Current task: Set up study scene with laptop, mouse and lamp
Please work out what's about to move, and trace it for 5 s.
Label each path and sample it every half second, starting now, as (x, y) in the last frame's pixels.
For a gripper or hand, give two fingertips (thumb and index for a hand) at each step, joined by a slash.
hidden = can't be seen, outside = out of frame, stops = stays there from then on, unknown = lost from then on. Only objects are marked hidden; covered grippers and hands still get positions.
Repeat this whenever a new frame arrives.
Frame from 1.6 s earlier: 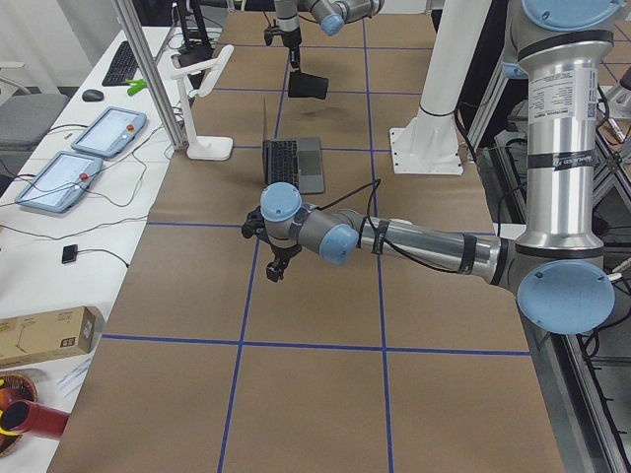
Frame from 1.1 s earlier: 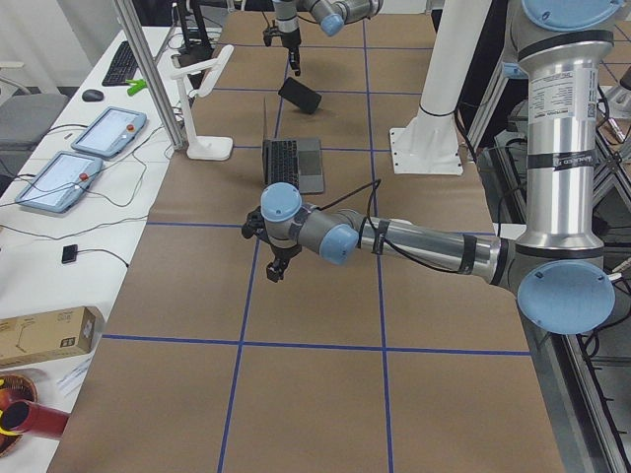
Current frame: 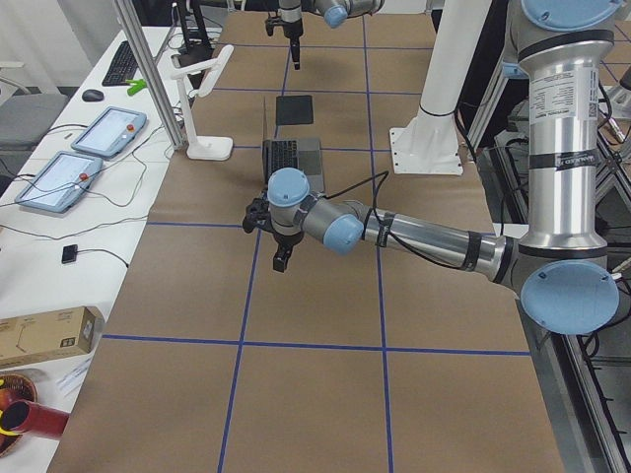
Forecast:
robot's left gripper: (283, 267)/(294, 239) (298, 261)/(304, 233) (317, 245)/(319, 219) (340, 241)/(344, 216) (362, 237)/(364, 214) (375, 230)/(377, 208) (388, 232)/(392, 210) (393, 233)/(397, 213) stops
robot's right gripper: (299, 71)/(299, 60) (297, 57)/(296, 46) stops

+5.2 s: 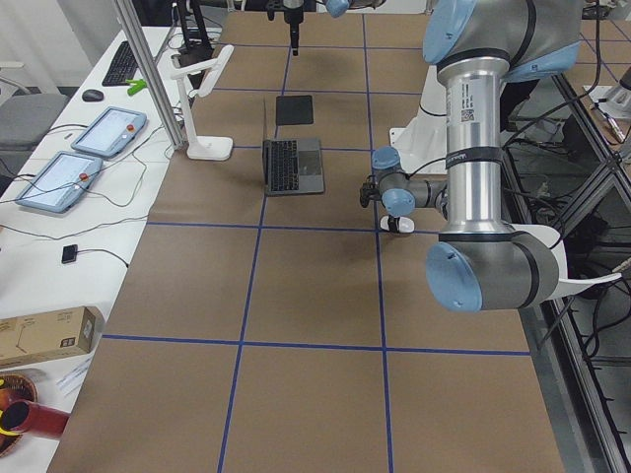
white computer mouse: (397, 225) (397, 223) (397, 222) (396, 218) (393, 211) (388, 203) (369, 182) (349, 161) (333, 143) (323, 129) (315, 116)
robot's left gripper: (396, 232)/(399, 215) (397, 230)/(399, 215) (397, 230)/(399, 215) (397, 228)/(399, 214) (396, 224)/(398, 210) (388, 212)/(390, 198) (364, 184)/(367, 170) (347, 164)/(350, 151) (330, 152)/(334, 139) (320, 138)/(324, 125) (313, 123)/(317, 111)

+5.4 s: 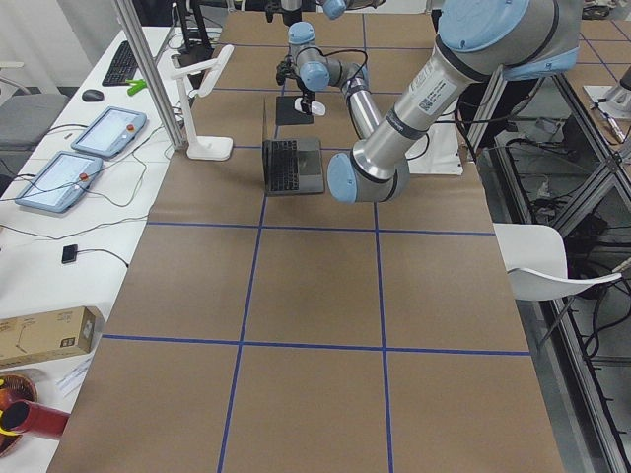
white computer mouse: (311, 106) (310, 102) (310, 98) (309, 94) (308, 92) (305, 92) (302, 95) (299, 98) stops
robot's left gripper: (309, 115)/(313, 103) (305, 107)/(309, 95) (309, 103)/(313, 92) (308, 100)/(312, 89) (308, 99)/(311, 88) (304, 99)/(307, 88) (300, 103)/(302, 92) (299, 105)/(301, 94) stops

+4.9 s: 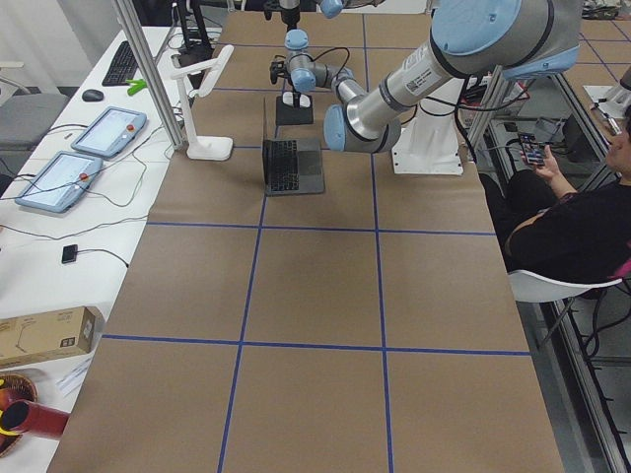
hand on the right: (547, 147)/(524, 154) (564, 150)/(543, 156) (580, 152)/(563, 159) (577, 162)/(563, 168) (571, 173)/(559, 178) (567, 179)/(556, 182) (565, 181)/(553, 184) (565, 181)/(553, 184) (567, 181)/(554, 183) (569, 180)/(556, 182) outside
robot's left gripper: (297, 107)/(298, 96) (298, 108)/(299, 97) (297, 107)/(298, 95) (297, 106)/(297, 93) (297, 105)/(297, 93) (298, 103)/(299, 89) (304, 105)/(307, 88) (305, 125)/(312, 107) (299, 153)/(309, 133) (282, 202)/(295, 180) (261, 267)/(276, 240)
robot's right gripper: (294, 55)/(296, 43) (294, 55)/(296, 43) (294, 55)/(296, 43) (294, 55)/(296, 43) (294, 55)/(296, 43) (294, 55)/(296, 43) (293, 53)/(295, 41) (290, 50)/(292, 38) (291, 28)/(292, 18) (299, 7)/outside (308, 2)/outside

